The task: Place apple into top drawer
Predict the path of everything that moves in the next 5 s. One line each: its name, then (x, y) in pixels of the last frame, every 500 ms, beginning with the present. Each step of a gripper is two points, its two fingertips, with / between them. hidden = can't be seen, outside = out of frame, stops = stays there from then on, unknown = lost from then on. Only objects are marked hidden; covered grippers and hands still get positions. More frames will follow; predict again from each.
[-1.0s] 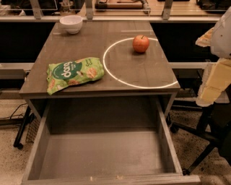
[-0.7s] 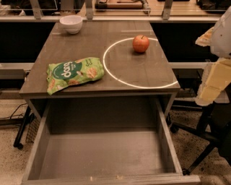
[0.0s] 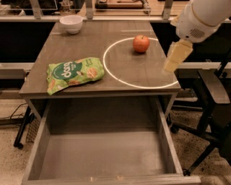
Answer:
red apple: (141, 44) (141, 44) (141, 44) (141, 44) (140, 44) (140, 44) (139, 43) (139, 46) (143, 54) (157, 69) (163, 83)
robot gripper: (166, 73)/(171, 23) (154, 59)/(163, 16) (148, 56)/(159, 20) (140, 53)/(152, 26) (137, 53)/(146, 31) (134, 53)/(140, 36) (134, 52)/(138, 37) (135, 54)/(139, 38) (141, 64)/(143, 44) (156, 80)/(154, 58) (162, 96)/(159, 70)

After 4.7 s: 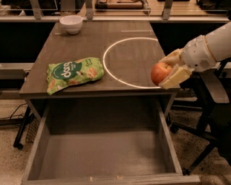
red apple: (162, 74) (164, 88) (159, 96) (152, 102) (145, 108) (145, 112) (145, 116) (146, 119) (149, 134) (150, 151) (148, 150)
robot gripper: (161, 87)/(159, 62) (162, 101)/(159, 74) (157, 110)/(155, 82) (150, 115)/(148, 89) (142, 120)/(141, 95) (143, 124)/(141, 100) (143, 128)/(141, 105) (144, 131)/(142, 108) (150, 138)/(145, 103) (155, 146)/(148, 98) (166, 138)/(160, 93)

